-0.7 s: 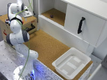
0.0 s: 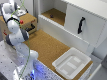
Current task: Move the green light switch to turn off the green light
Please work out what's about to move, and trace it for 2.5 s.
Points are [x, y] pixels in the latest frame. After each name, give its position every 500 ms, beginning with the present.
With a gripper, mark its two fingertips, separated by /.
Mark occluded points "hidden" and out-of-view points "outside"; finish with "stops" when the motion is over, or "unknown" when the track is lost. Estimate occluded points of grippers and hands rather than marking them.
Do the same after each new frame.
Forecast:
gripper: [19, 18]/[13, 20] [15, 19]/[11, 21] [14, 20]/[13, 20] [13, 21]/[13, 21] [14, 22]/[14, 22] [15, 20]/[15, 20]

